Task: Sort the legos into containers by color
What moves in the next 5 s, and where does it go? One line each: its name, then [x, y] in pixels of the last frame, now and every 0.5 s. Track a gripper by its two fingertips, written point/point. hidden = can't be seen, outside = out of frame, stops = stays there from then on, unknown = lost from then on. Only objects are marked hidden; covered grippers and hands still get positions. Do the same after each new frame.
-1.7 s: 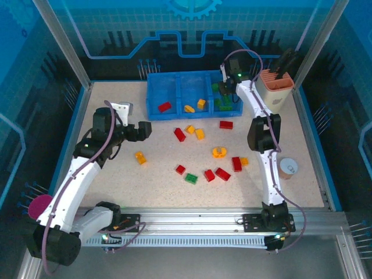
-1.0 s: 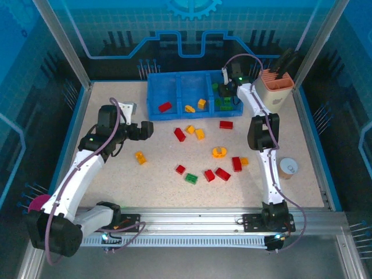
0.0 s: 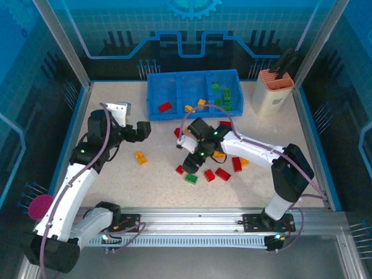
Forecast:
green brick: [191, 178] [191, 178] [191, 178] [197, 164] [210, 129] [221, 101] hidden [221, 103] stops
robot's right gripper: [186, 169]/[193, 156] [185, 186]/[193, 171] [189, 182]/[193, 175] [199, 164]/[203, 160] [220, 105]/[225, 104] [220, 100]/[226, 98] [219, 104]/[232, 101] [213, 139]/[233, 138] [211, 153]/[230, 152] [211, 155]/[229, 153] [214, 152]/[225, 151]

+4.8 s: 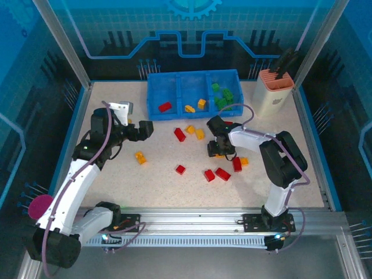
blue three-compartment bin: [195, 95] [195, 95] [195, 95] [193, 97] [192, 100] stops
round yellow lego piece: [219, 152] hidden hidden hidden hidden hidden hidden hidden [193, 108] stops
red brick: [180, 135] [180, 135] [180, 135] [181, 137] [181, 139] [182, 141] [182, 141] [182, 142] [182, 142] stops
robot's left gripper: [131, 121]/[151, 123] [130, 121]/[150, 123] [129, 120]/[149, 122] [130, 122]/[149, 123] [131, 126]/[150, 124] [151, 137]/[169, 133] [165, 143]/[182, 138] [170, 146]/[185, 141] [176, 140]/[190, 136] [175, 142]/[186, 140] [175, 143]/[182, 142]
robot's right gripper: [213, 153]/[225, 152] [206, 129]/[218, 126] [190, 95]/[200, 91] [188, 103]/[197, 100] [186, 104]/[196, 101] [185, 111]/[197, 108] [184, 99]/[191, 97] [194, 98]/[203, 95] [205, 100]/[215, 98] [206, 101]/[212, 100] [208, 103]/[212, 103]

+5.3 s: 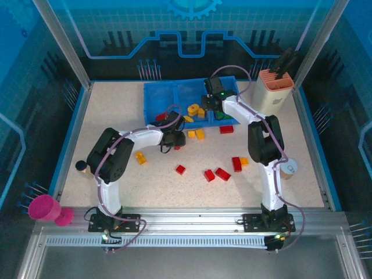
red brick: [178, 143] [171, 144] [162, 112] hidden hidden [160, 96] stops
robot's left gripper: [176, 142]/[181, 142] [170, 142]/[175, 142] [160, 109]/[165, 109] [159, 99]/[163, 98] [157, 98]/[167, 97] [153, 83]/[166, 81] [159, 103]/[173, 103] [187, 125]/[201, 125] [195, 132]/[208, 130] [196, 131]/[208, 130] [195, 137]/[207, 136]
robot's right gripper: [206, 105]/[210, 105] [205, 100]/[209, 100] [201, 98]/[211, 98] [199, 91]/[216, 92] [220, 120]/[236, 121] [227, 129]/[243, 131] [218, 134]/[233, 134] [225, 140]/[241, 140] [235, 141]/[250, 142] [233, 143]/[248, 145] [231, 143]/[245, 145]

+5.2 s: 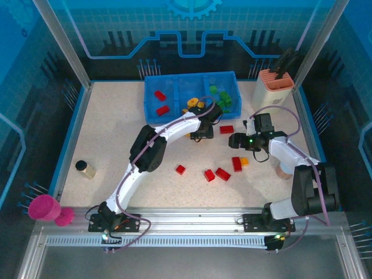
yellow brick: [200, 134] hidden hidden hidden hidden hidden [191, 91] stops
robot's left gripper: [195, 136]/[206, 136] [194, 136]/[200, 137] [190, 94]/[196, 94] [184, 95]/[190, 94] [185, 95]/[197, 95] [205, 86]/[219, 93] [206, 119]/[217, 128] [221, 123]/[230, 133] [222, 122]/[232, 131] [219, 125]/[229, 135] [223, 129]/[229, 136]
robot's right gripper: [231, 143]/[244, 144] [231, 144]/[244, 145] [234, 143]/[248, 145] [237, 148]/[252, 149] [237, 147]/[252, 149] [240, 139]/[257, 140] [246, 130]/[265, 131] [246, 132]/[265, 133] [247, 133]/[266, 135] stops

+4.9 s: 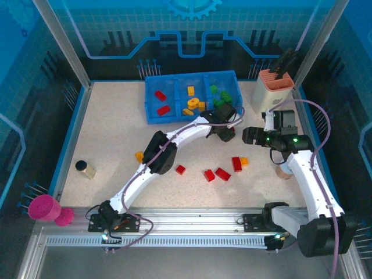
red brick: [228, 130] [228, 131] hidden [176, 91] hidden hidden [173, 99] [174, 99] [174, 99] hidden hidden
robot's left gripper: [222, 128]/[229, 136] [225, 132]/[228, 136] [216, 143]/[220, 147] [173, 95]/[179, 96] [165, 94]/[170, 94] [163, 98]/[171, 98] [159, 100]/[171, 100] [143, 90]/[158, 90] [126, 117]/[141, 115] [123, 145]/[139, 141] [124, 151]/[139, 146]
robot's right gripper: [246, 134]/[265, 136] [246, 135]/[264, 137] [245, 132]/[263, 134] [236, 143]/[253, 144] [236, 155]/[253, 158] [238, 156]/[255, 159] [221, 155]/[235, 153] [181, 168]/[192, 157] [179, 169]/[184, 163] [164, 130]/[168, 126] [160, 109]/[163, 104]

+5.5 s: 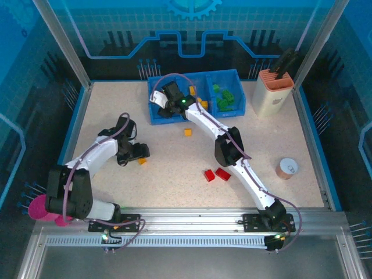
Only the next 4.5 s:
yellow stepped brick: [140, 158] [139, 158] [136, 159] hidden hidden hidden [194, 109] [194, 109] hidden [194, 109]
red brick: hidden [237, 164] [237, 164] [237, 164] [237, 164] [237, 164] [237, 164] [237, 164] [215, 134] hidden
robot's left gripper: [131, 160]/[146, 156] [133, 162]/[146, 159] [141, 156]/[146, 155] [175, 104]/[181, 104] [188, 91]/[194, 91] [193, 99]/[198, 99] [196, 102]/[204, 103] [195, 96]/[205, 96] [181, 77]/[193, 79] [125, 97]/[139, 95]
robot's right gripper: [160, 112]/[165, 104] [156, 101]/[161, 91] [208, 112]/[219, 103] [239, 161]/[252, 161] [239, 167]/[252, 169] [234, 166]/[248, 167] [233, 165]/[245, 167] [232, 165]/[242, 166] [222, 154]/[228, 153] [174, 98]/[179, 95]

